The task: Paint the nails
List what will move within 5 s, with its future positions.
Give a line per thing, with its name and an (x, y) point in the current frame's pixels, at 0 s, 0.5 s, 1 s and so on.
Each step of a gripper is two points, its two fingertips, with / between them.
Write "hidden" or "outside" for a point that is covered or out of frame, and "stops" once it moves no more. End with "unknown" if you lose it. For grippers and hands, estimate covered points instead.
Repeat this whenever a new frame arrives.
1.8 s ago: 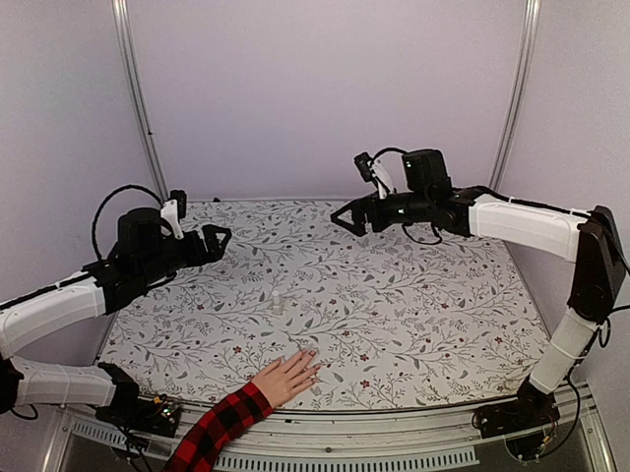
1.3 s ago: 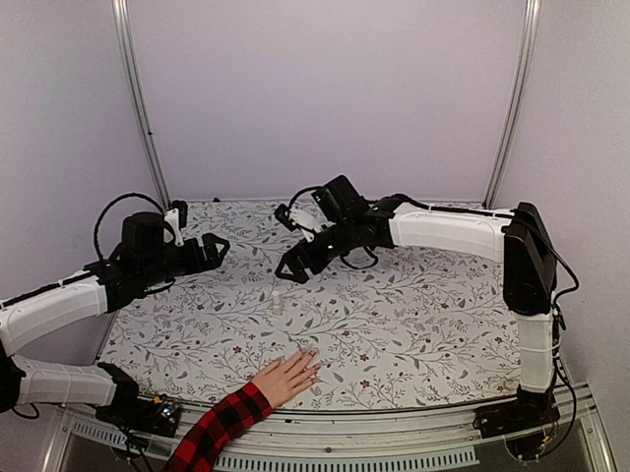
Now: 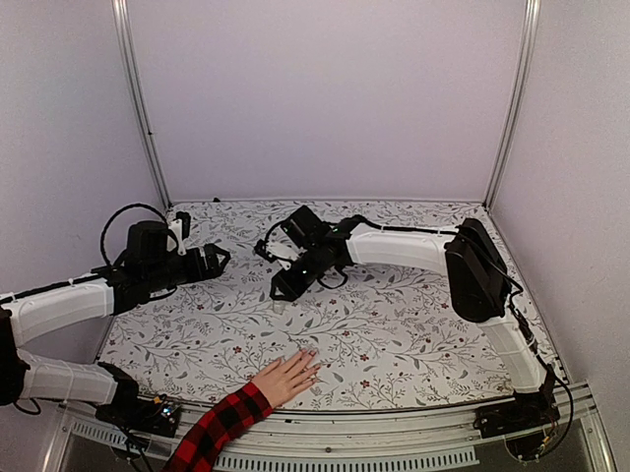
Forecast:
nail polish bottle with white cap: (277, 304) (280, 303) (296, 297) (314, 267) (318, 261) (314, 266) (313, 265) (313, 263) (312, 257) (309, 256) (305, 256)
robot's left gripper: (199, 262)/(229, 255) (199, 262)/(228, 255) (211, 260)/(238, 258) (255, 266)/(279, 282) (296, 269)/(322, 289) (305, 265)/(323, 278) (311, 264)/(319, 269) (311, 265)/(318, 270) (309, 263)/(316, 268) (304, 261)/(309, 266) (304, 262)/(309, 267)
robot's right gripper: (273, 297)/(282, 289) (275, 295)/(278, 292) (299, 284)/(302, 282) (315, 256)/(319, 254) (318, 248)/(322, 247) (314, 253)/(318, 251) (313, 253)/(317, 252) (307, 252)/(325, 246) (332, 230)/(358, 219) (339, 248)/(357, 232) (322, 243)/(335, 233)

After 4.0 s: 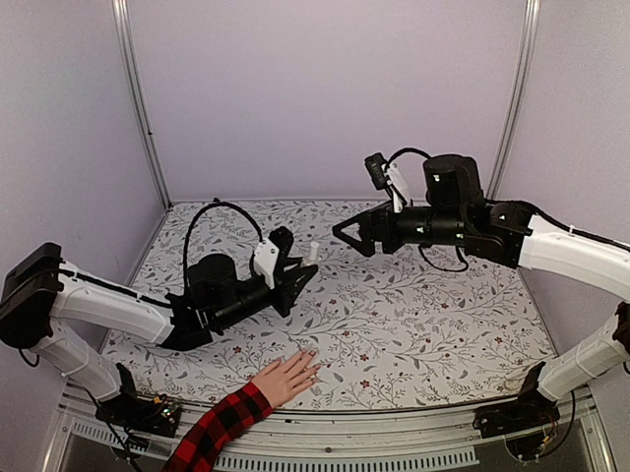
nail polish bottle with white cap: (312, 257) (309, 256) (305, 256) (307, 252) (310, 250) (313, 254) (317, 252) (317, 251) (324, 254) (319, 245) (318, 241)
robot's left gripper: (309, 262)/(316, 268) (304, 261)/(309, 266) (304, 263)/(309, 268) (309, 255)/(314, 260) (311, 256)/(316, 261) (313, 260)/(318, 264) (319, 260)/(323, 266) (323, 260)/(324, 268) (327, 264)/(329, 272) (319, 250)/(324, 256) (318, 247)/(323, 252)
robot's right gripper: (334, 231)/(360, 219) (339, 248)/(356, 232) (320, 243)/(334, 233) (304, 247)/(315, 242) (311, 245)/(313, 244) (312, 248)/(315, 246) (318, 249)/(320, 246) (321, 248)/(322, 245) (314, 242)/(321, 230) (312, 237)/(321, 231) (313, 235)/(317, 232)

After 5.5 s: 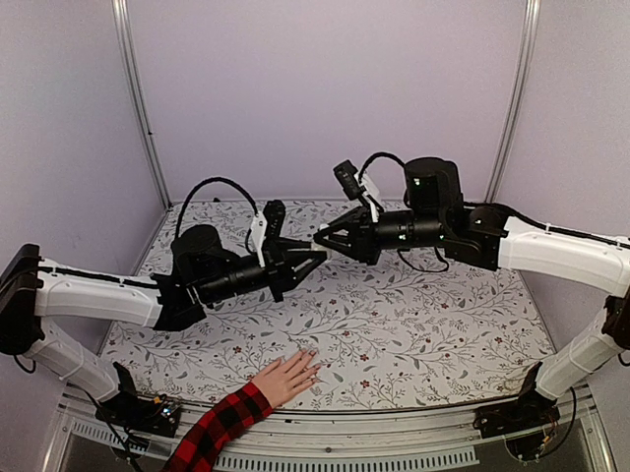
nail polish bottle with white cap: (321, 244) (326, 258) (324, 271) (319, 253) (321, 233) (320, 232) (322, 240) (327, 264) (327, 271) (319, 249) (317, 239)
robot's left gripper: (322, 250)/(326, 257) (327, 265)/(328, 273) (327, 282)/(324, 292) (320, 254)/(321, 263) (322, 237)/(327, 243) (320, 236)/(325, 242) (324, 244)/(327, 251) (328, 274)/(325, 284) (329, 277)/(326, 288) (319, 253)/(320, 262) (315, 243)/(319, 250)
robot's right gripper: (315, 239)/(317, 235) (318, 254)/(318, 248) (320, 269)/(316, 262) (322, 243)/(323, 223) (318, 215)/(327, 207) (316, 220)/(320, 218) (317, 229)/(318, 226) (322, 259)/(319, 252) (326, 268)/(317, 250) (339, 231)/(340, 202) (330, 217)/(340, 200)

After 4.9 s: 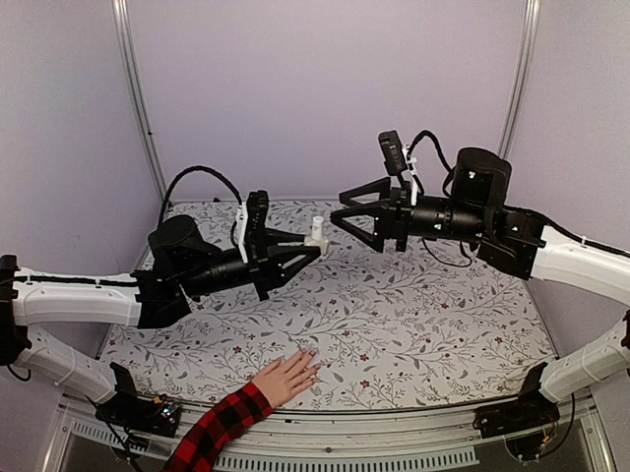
nail polish bottle with white cap: (317, 239) (318, 242) (317, 238) (315, 235) (316, 235) (314, 236) (313, 248) (314, 266) (314, 256) (313, 234) (316, 228)
robot's left gripper: (316, 243)/(319, 251) (315, 246)/(320, 252) (315, 243)/(320, 249) (314, 242)/(319, 247) (317, 241)/(325, 250) (318, 243)/(324, 249) (321, 254)/(323, 263) (323, 276)/(321, 287) (323, 259)/(324, 269) (313, 236)/(319, 243) (316, 232)/(323, 238)
robot's right gripper: (333, 215)/(342, 198) (319, 219)/(329, 209) (313, 226)/(318, 222) (311, 225)/(314, 223) (311, 227)/(314, 225) (311, 228)/(314, 225) (309, 239)/(310, 234) (313, 260)/(310, 254) (315, 250)/(312, 222) (305, 233)/(318, 218) (308, 228)/(319, 220)

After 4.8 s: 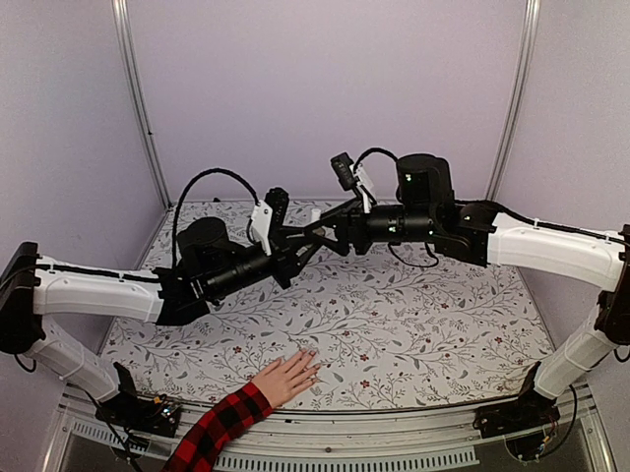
nail polish bottle with white cap: (316, 227) (316, 229) (318, 231) (322, 241) (323, 255) (318, 246) (313, 238) (319, 234) (328, 234) stops
robot's left gripper: (316, 233)/(323, 239) (316, 236)/(323, 241) (319, 238)/(326, 244) (329, 247)/(332, 255) (335, 271)/(333, 282) (330, 259)/(331, 270) (317, 242)/(322, 250) (320, 239)/(327, 246) (330, 239)/(337, 246) stops
robot's right gripper: (306, 230)/(320, 220) (312, 225)/(317, 223) (313, 229)/(316, 226) (320, 238)/(320, 233) (325, 261)/(323, 256) (324, 258)/(319, 237) (334, 228)/(345, 195) (329, 211)/(351, 196) (320, 218)/(337, 211) (322, 219)/(328, 217) (321, 223)/(324, 222)

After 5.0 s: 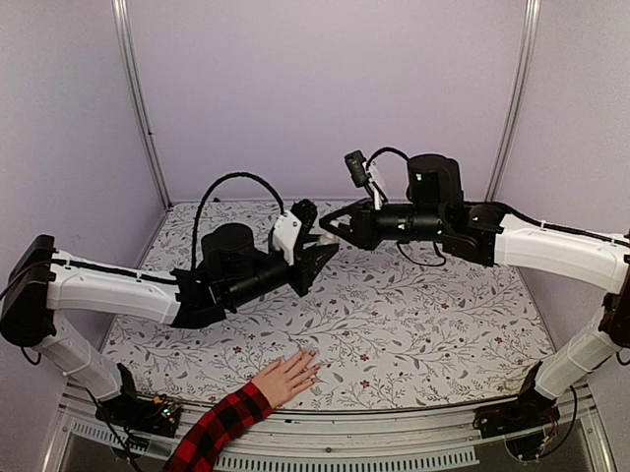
nail polish bottle with white cap: (329, 234) (336, 248) (340, 264) (335, 258) (330, 247) (328, 239) (327, 236) (326, 236) (329, 246) (335, 264) (338, 273)
robot's left gripper: (331, 242)/(338, 248) (339, 251)/(343, 260) (347, 271)/(347, 282) (345, 270)/(345, 281) (335, 257)/(339, 265) (332, 242)/(338, 249) (328, 239)/(335, 247) (328, 242)/(335, 249) (335, 250)/(338, 259) (343, 276)/(341, 287) (346, 283)/(343, 294)
robot's right gripper: (321, 223)/(324, 221) (324, 232)/(325, 228) (330, 251)/(328, 246) (329, 252)/(326, 242) (327, 226)/(338, 204) (320, 222)/(337, 210) (320, 224)/(329, 219) (321, 227)/(324, 224) (324, 234)/(325, 230) (331, 258)/(328, 251) (334, 266)/(330, 258)

